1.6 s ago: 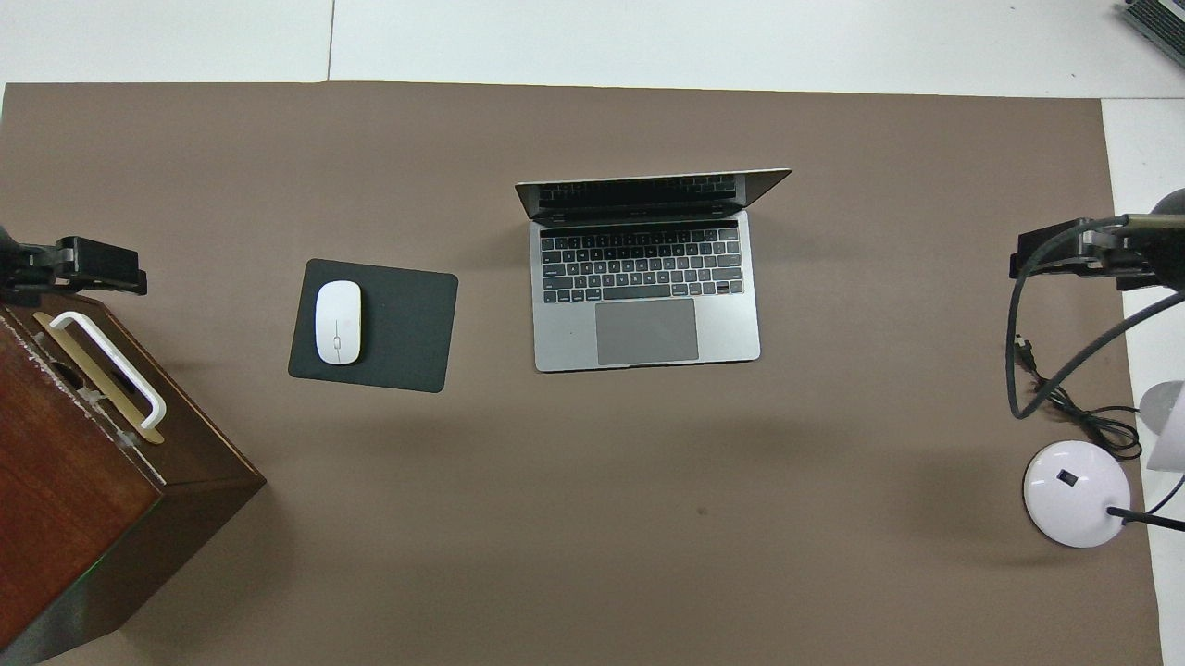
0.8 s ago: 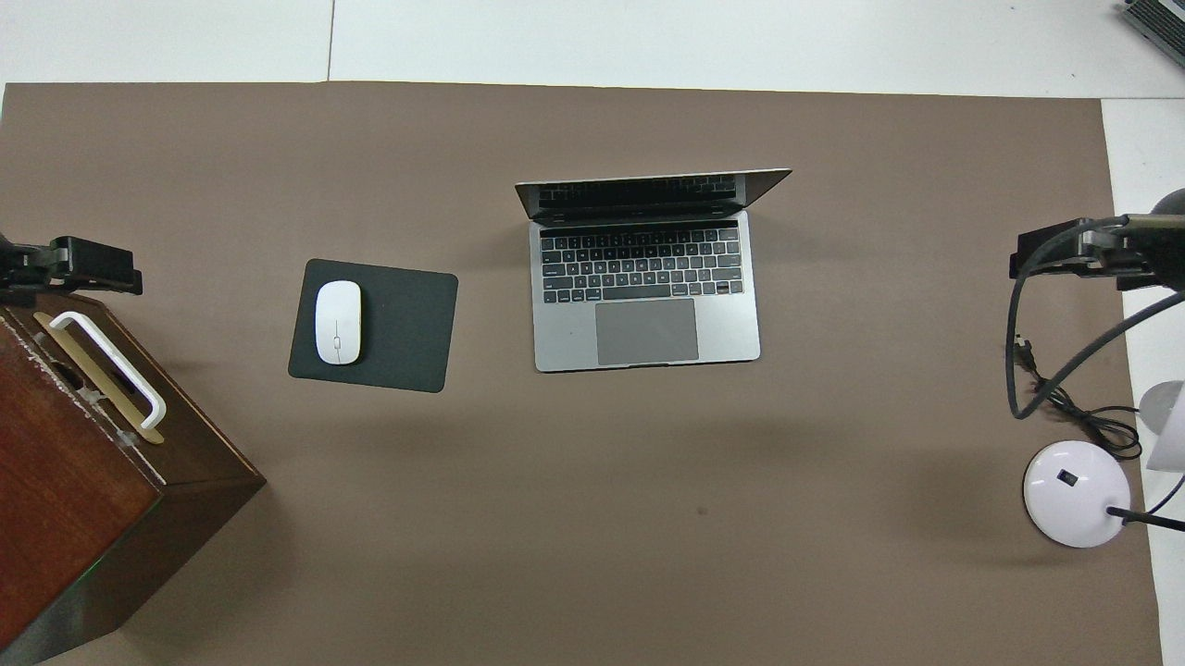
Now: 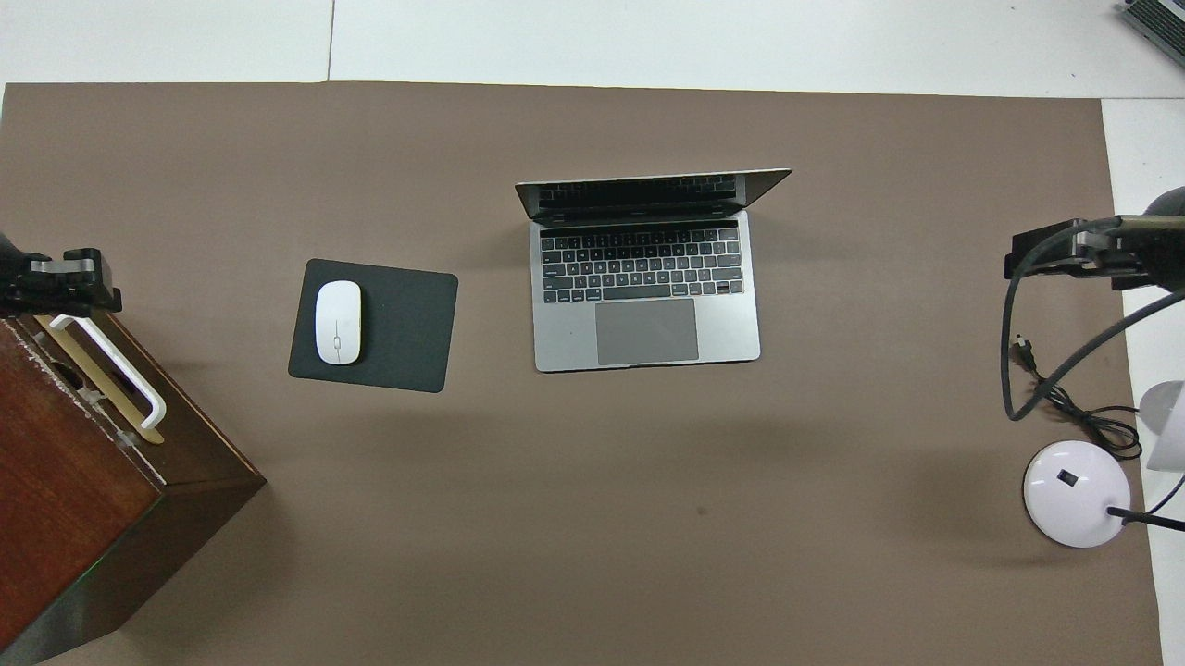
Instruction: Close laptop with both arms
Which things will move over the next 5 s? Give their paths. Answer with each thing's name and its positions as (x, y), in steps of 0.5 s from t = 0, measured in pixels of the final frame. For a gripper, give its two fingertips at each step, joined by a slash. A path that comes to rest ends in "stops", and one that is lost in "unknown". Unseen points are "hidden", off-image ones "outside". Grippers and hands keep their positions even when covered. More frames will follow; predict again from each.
robot's left gripper: (112, 298)/(77, 304) (124, 317)/(124, 317) (178, 320)/(177, 320) (236, 305)/(235, 306) (295, 309)/(295, 310) (358, 331)/(358, 331) (379, 332)/(380, 332) (435, 335)/(436, 336) (474, 327)/(475, 328) (499, 327)/(499, 327) (525, 323)/(525, 324)
robot's right gripper: (1113, 275)/(1011, 266) (1113, 275)/(1012, 266) (1113, 275)/(1012, 266) (1113, 274)/(1011, 266) (1086, 268)/(1024, 264) (1051, 267)/(1050, 267) (1012, 245)/(1011, 245) (932, 226)/(931, 226) (878, 215)/(877, 215) (824, 207)/(823, 207) (783, 204)/(782, 204)

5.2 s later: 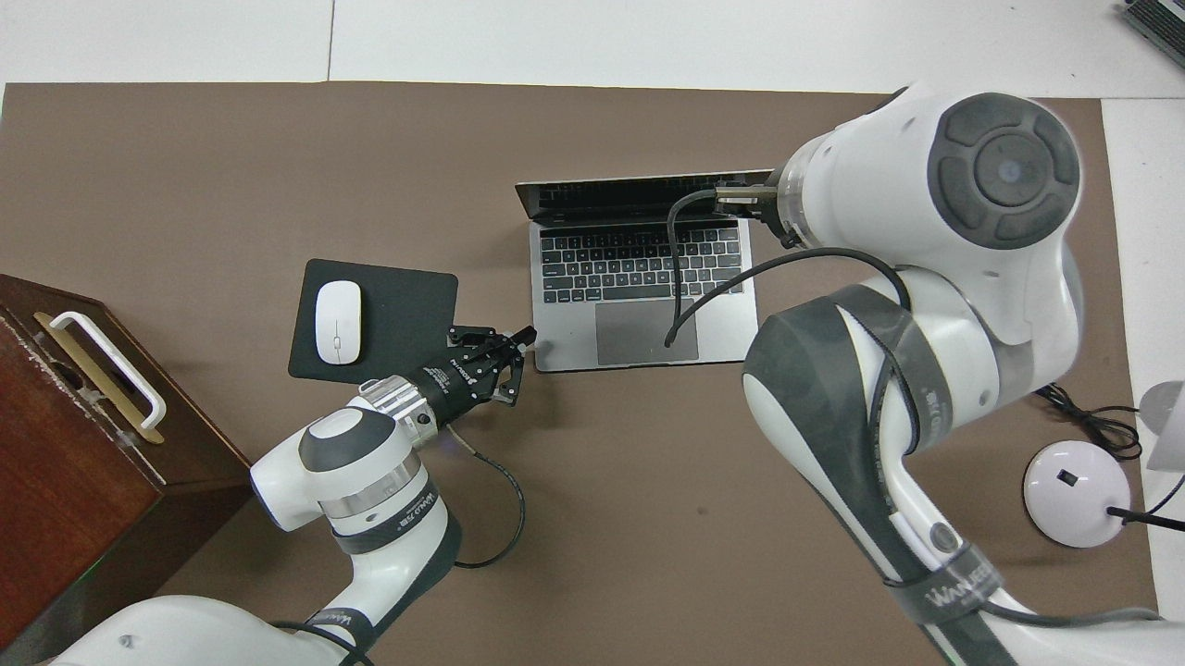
robot's right gripper: (760, 207)/(759, 207) (728, 190)/(727, 190) (703, 166)/(702, 166) (681, 149)/(681, 149) (673, 134)/(673, 134) (670, 129)/(669, 129) (659, 138)/(658, 138) (654, 161)/(653, 161) (647, 174)/(646, 174) (646, 186)/(645, 186) (638, 199)/(637, 199)

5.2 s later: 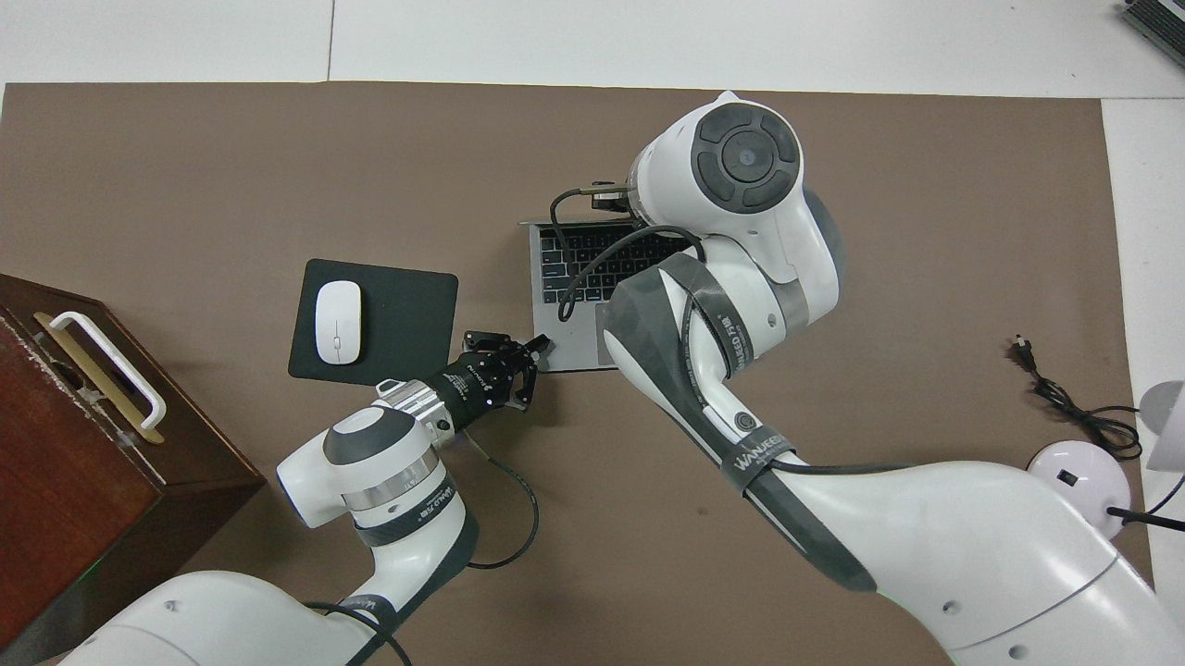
robot's right gripper: (637, 203)/(636, 203) (639, 216)/(638, 216) (640, 225)/(639, 225) (638, 241)/(638, 241) (629, 257)/(628, 257) (630, 264)/(629, 264) (632, 273)/(631, 273) (635, 277)/(635, 277) (640, 279)/(639, 279) stops

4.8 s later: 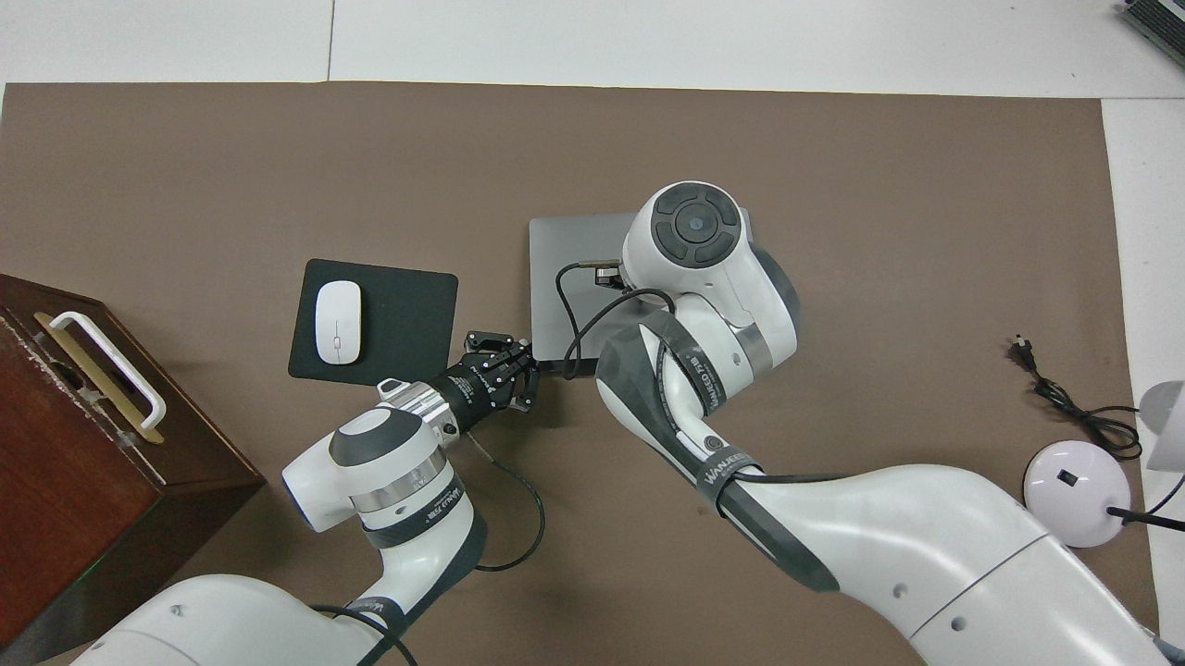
robot's left gripper: (545, 336)/(546, 336) (545, 336)/(546, 336) (545, 336)/(546, 336) (545, 336)/(546, 336) (549, 335)/(549, 335) (552, 334)/(552, 335) (552, 334)/(552, 335) (552, 334)/(552, 335) (551, 334)/(551, 335) (545, 331)/(546, 332) (523, 325)/(523, 326)
robot's right gripper: (640, 285)/(640, 285) (641, 288)/(640, 288) (641, 290)/(640, 290) (646, 282)/(645, 282) (654, 264)/(653, 264) (661, 248)/(660, 248) (679, 228)/(678, 228) (725, 215)/(725, 215) (813, 200)/(812, 200) (871, 210)/(870, 210) (907, 219)/(906, 219)

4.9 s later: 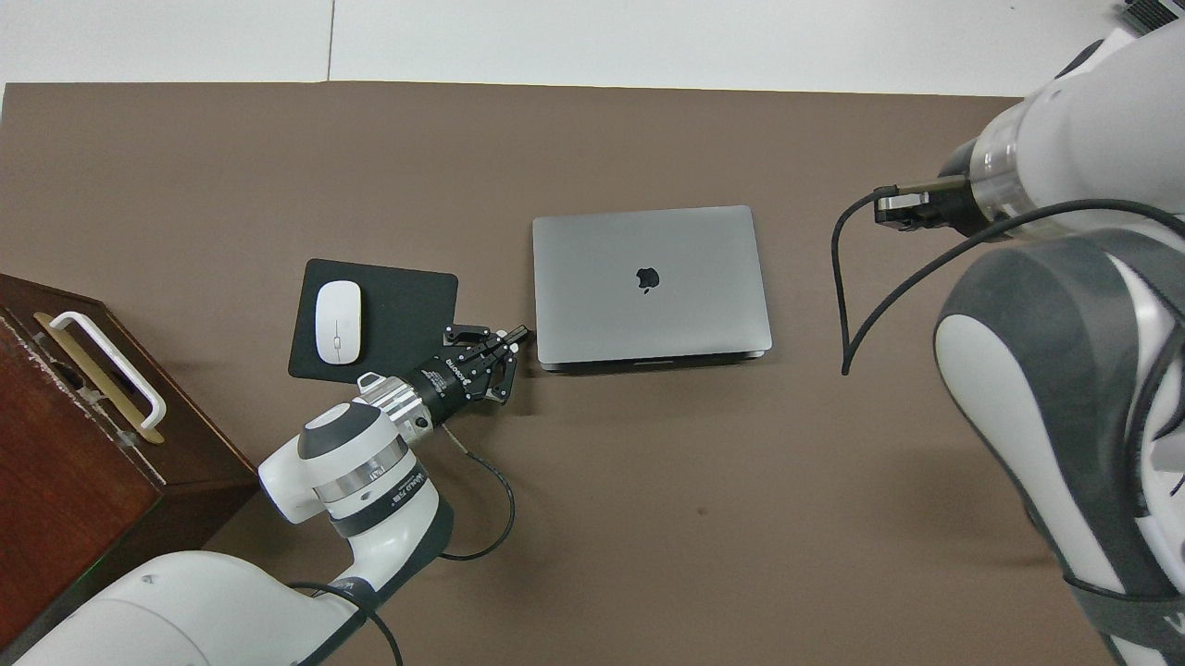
robot's left gripper: (524, 326)/(524, 327) (507, 309)/(508, 309) (485, 278)/(486, 278) (444, 218)/(444, 218) (385, 161)/(386, 161) (308, 128)/(308, 129) (243, 156)/(243, 156) (203, 202)/(203, 202) (188, 256)/(187, 257) (160, 287)/(126, 302) (143, 304)/(54, 344)
robot's right gripper: (899, 218)/(898, 218) (947, 229)/(946, 229) (975, 239)/(947, 240) (1055, 249)/(950, 253) (1094, 275)/(985, 276) (1142, 297)/(1028, 294) (1160, 324)/(1046, 321) (1142, 337)/(1034, 334) stops

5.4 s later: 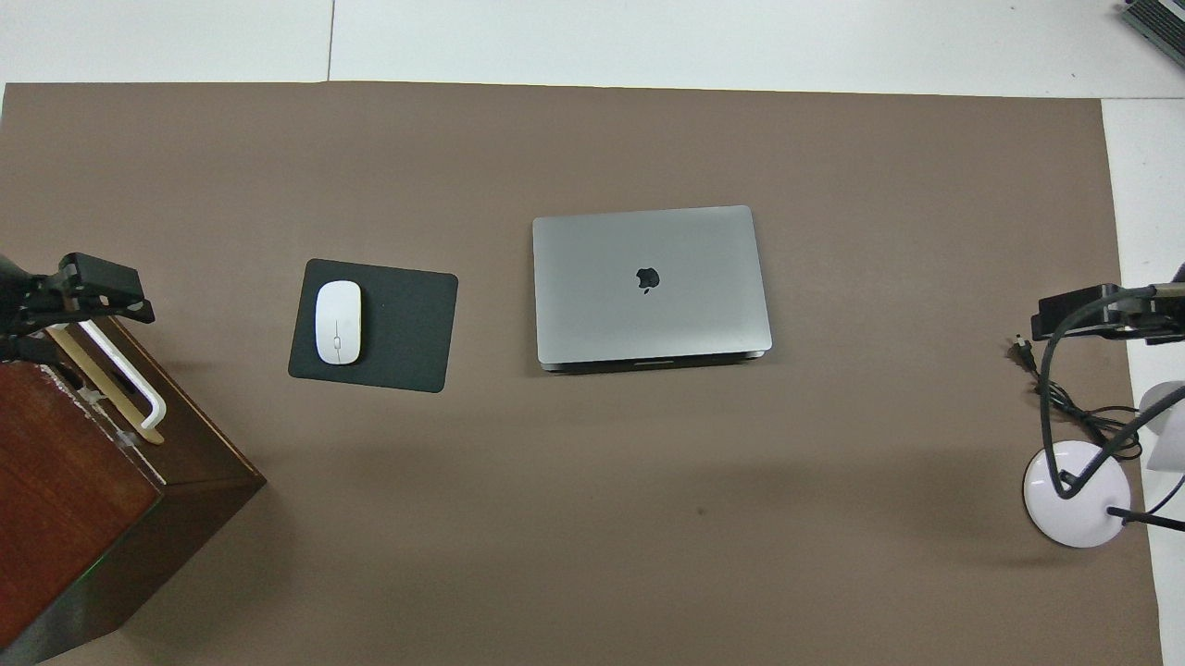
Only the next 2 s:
robot's left gripper: (140, 311)/(49, 351) (106, 339)/(3, 374) (92, 327)/outside (104, 329)/outside (125, 329)/(19, 350)

